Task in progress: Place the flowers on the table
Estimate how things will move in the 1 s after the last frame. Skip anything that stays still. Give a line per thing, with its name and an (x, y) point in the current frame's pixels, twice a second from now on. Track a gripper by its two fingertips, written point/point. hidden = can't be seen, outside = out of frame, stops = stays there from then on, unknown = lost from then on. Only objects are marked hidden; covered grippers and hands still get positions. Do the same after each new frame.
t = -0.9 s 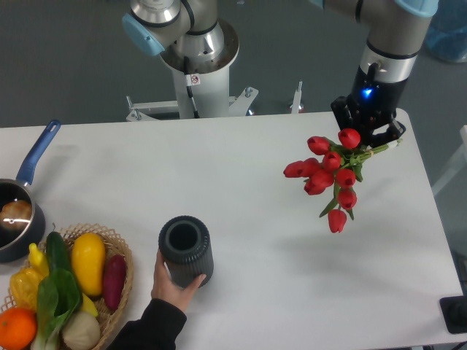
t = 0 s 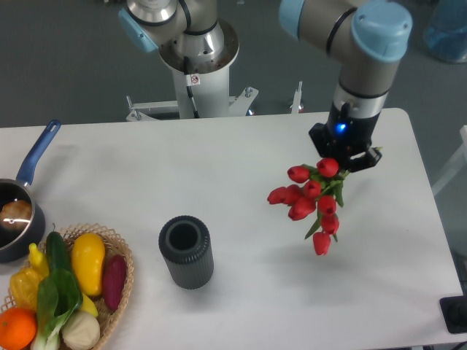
bunch of red tulips: (314, 201) (277, 236) (279, 236)
black robot gripper: (336, 174)/(344, 178) (300, 187)/(321, 198) (299, 183)/(342, 205)

